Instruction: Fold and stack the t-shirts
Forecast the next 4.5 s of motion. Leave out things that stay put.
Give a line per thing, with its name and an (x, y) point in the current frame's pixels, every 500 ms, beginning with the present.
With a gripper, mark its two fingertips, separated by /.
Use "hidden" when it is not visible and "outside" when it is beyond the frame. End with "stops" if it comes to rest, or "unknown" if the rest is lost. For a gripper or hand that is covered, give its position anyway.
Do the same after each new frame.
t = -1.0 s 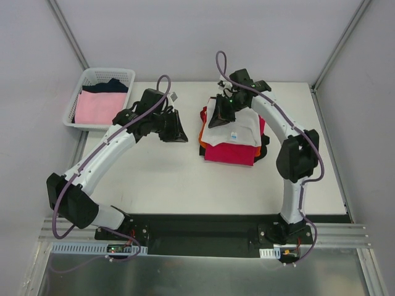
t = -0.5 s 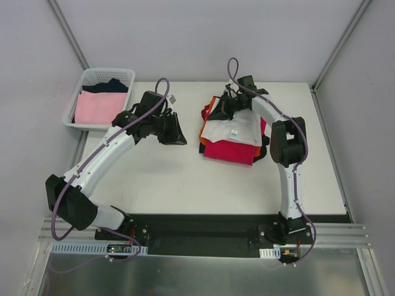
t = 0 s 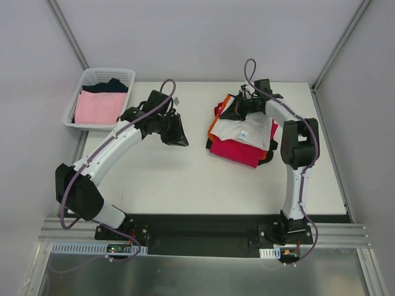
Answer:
stack of folded t-shirts: (242, 132) (259, 139) (276, 150) (297, 160) (311, 165) stops
robot's left gripper: (186, 144)/(188, 143) (191, 137)/(193, 137) (192, 136)/(194, 136) (193, 136)/(195, 135) (192, 136)/(195, 135) (193, 137)/(196, 136) (194, 138)/(197, 137) (172, 153)/(192, 150) (150, 155)/(172, 152) (128, 149)/(152, 144)
robot's right gripper: (220, 118)/(220, 118) (238, 126)/(238, 126) (254, 141)/(254, 141) (274, 158)/(274, 158) (286, 163)/(286, 163) (269, 153)/(285, 163) (255, 111)/(264, 127) (220, 145)/(238, 152) (190, 165)/(211, 164) (186, 169)/(207, 166)

